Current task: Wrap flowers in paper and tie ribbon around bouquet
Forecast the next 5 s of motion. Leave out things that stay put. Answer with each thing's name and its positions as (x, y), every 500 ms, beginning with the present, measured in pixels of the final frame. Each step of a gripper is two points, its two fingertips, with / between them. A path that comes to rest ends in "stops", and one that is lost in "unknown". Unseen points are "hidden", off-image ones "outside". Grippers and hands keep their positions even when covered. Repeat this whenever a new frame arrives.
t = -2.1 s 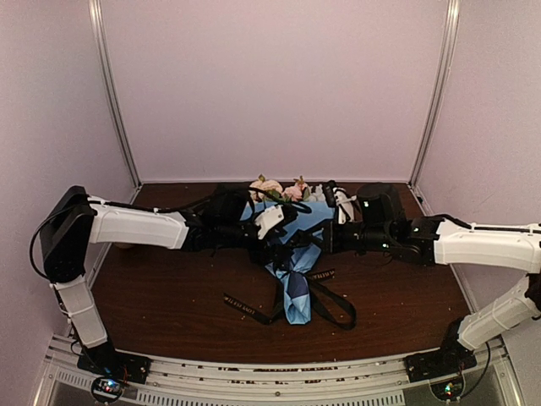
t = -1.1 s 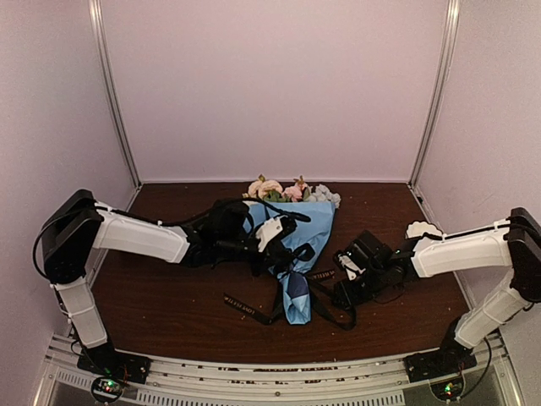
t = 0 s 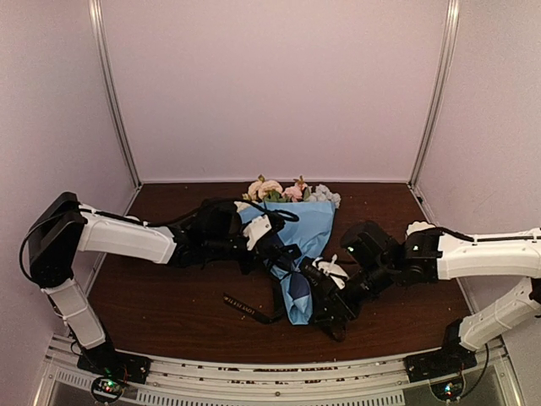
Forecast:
bouquet in blue paper: (292, 235) (292, 235) (292, 235) (292, 235) (290, 234) (290, 234) (287, 233) (281, 232) stops
black ribbon with gold lettering: (293, 299) (293, 299) (293, 299) (292, 299) (292, 299) (292, 298) (289, 296) (287, 289) (294, 277) (301, 266) (261, 268)
robot's left gripper: (279, 252)/(279, 253) (278, 254)/(278, 255) (277, 255)/(277, 255) (277, 254)/(277, 255) (278, 253)/(278, 253) (276, 255)/(277, 256) (275, 254)/(276, 255) (274, 254)/(274, 254) (273, 253)/(273, 253) (275, 252)/(275, 252) (269, 263)/(269, 263)
robot's right gripper: (310, 323)/(318, 312) (325, 262)/(342, 256) (312, 286)/(333, 273) (316, 281)/(332, 271) (312, 277)/(329, 266) (312, 263)/(327, 261) (304, 267)/(323, 264) (302, 268)/(317, 263) (332, 266)/(333, 266) (363, 192)/(364, 192) (214, 176)/(214, 175)

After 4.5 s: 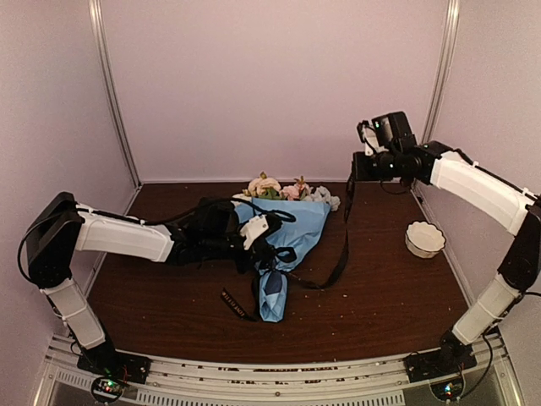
black ribbon with gold lettering: (301, 266) (258, 268) (258, 277) (257, 284) (257, 285) (257, 285) (257, 285) (255, 286) (260, 285) (276, 288) (286, 293)
robot's left gripper: (275, 253)/(276, 253) (269, 263)/(269, 264) (269, 260)/(269, 261) (268, 258)/(269, 259) (268, 258)/(269, 258) (263, 259)/(269, 273) (221, 256)/(237, 270) (216, 287)/(216, 287) (260, 291)/(260, 291) (346, 314)/(346, 314) (347, 292)/(337, 327)
robot's right gripper: (352, 170)/(353, 170) (212, 188)/(213, 188) (245, 197)/(269, 189) (274, 261)/(288, 248) (275, 256)/(276, 256) (281, 250)/(281, 250) (280, 247)/(280, 247) (282, 243)/(282, 243) (282, 217)/(282, 217) stops

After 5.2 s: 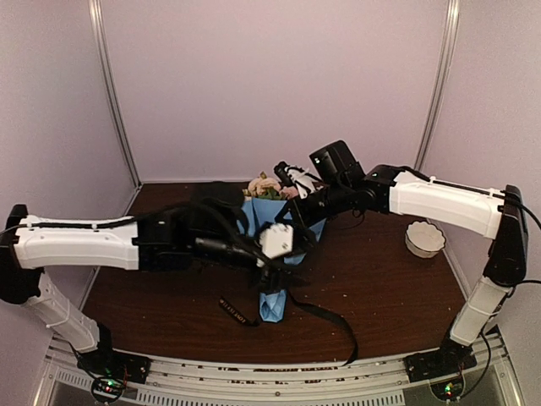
black ribbon with gold lettering: (288, 294) (286, 296) (285, 296) (284, 298) (284, 298) (282, 299) stops
robot's left gripper: (311, 251)/(310, 281) (247, 236)/(261, 258) (266, 242)/(266, 242) (261, 247)/(261, 247) (258, 247)/(258, 247) (253, 245)/(253, 246) (224, 244)/(243, 256) (195, 248)/(214, 258) (239, 251)/(249, 270) (266, 254)/(271, 278) (274, 272)/(274, 274)
robot's right gripper: (277, 221)/(277, 221) (260, 224)/(260, 224) (257, 226)/(259, 225) (281, 252)/(290, 248) (276, 265)/(280, 262) (279, 261)/(279, 261) (278, 259)/(282, 256) (278, 269)/(282, 265) (279, 261)/(279, 261) (279, 259)/(280, 258) (280, 264)/(280, 264)

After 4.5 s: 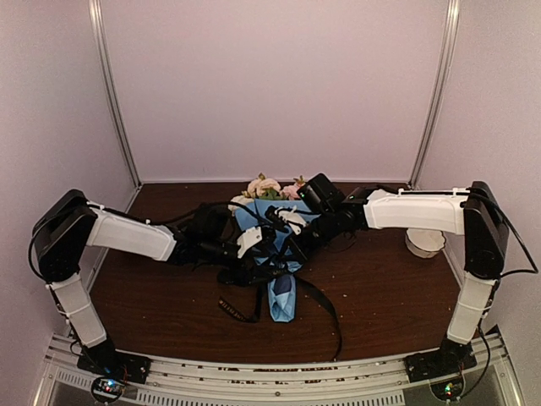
robot's left gripper: (268, 255)/(272, 278) (274, 272)/(274, 273) (274, 264)/(274, 264) (272, 258)/(276, 270) (274, 256)/(279, 268) (269, 251)/(276, 271) (269, 252)/(274, 270) (276, 251)/(281, 268) (282, 260)/(282, 261) (277, 262)/(277, 262) (275, 257)/(277, 262)
robot's right gripper: (279, 259)/(280, 259) (280, 264)/(280, 263) (278, 266)/(284, 261) (286, 254)/(291, 252) (280, 261)/(286, 259) (284, 261)/(286, 261) (285, 255)/(285, 255) (283, 258)/(283, 258) (282, 259)/(283, 259) (285, 261)/(290, 260) (288, 254)/(290, 253)

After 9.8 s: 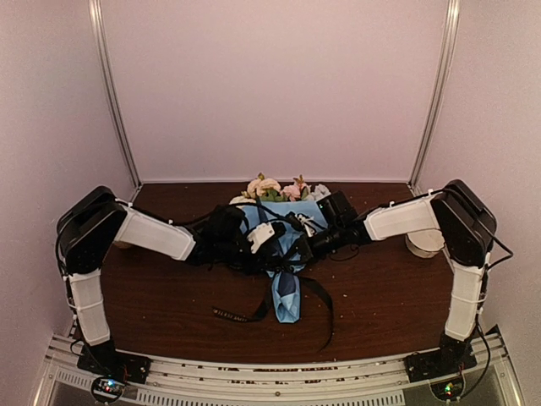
robot's left gripper: (275, 253)/(280, 263) (275, 252)/(280, 264) (277, 259)/(277, 259) (274, 261)/(274, 261) (276, 260)/(276, 260) (276, 261)/(276, 261) (273, 254)/(277, 265) (270, 250)/(276, 266) (247, 255)/(254, 277) (235, 268)/(239, 278) (231, 278)/(231, 278)
robot's right gripper: (282, 262)/(284, 262) (277, 260)/(280, 261) (277, 260)/(279, 260) (286, 249)/(288, 250) (277, 257)/(281, 258) (274, 259)/(278, 260) (279, 259)/(280, 259) (283, 259)/(283, 259) (287, 259)/(287, 259) (289, 257)/(289, 257) (307, 258)/(307, 258)

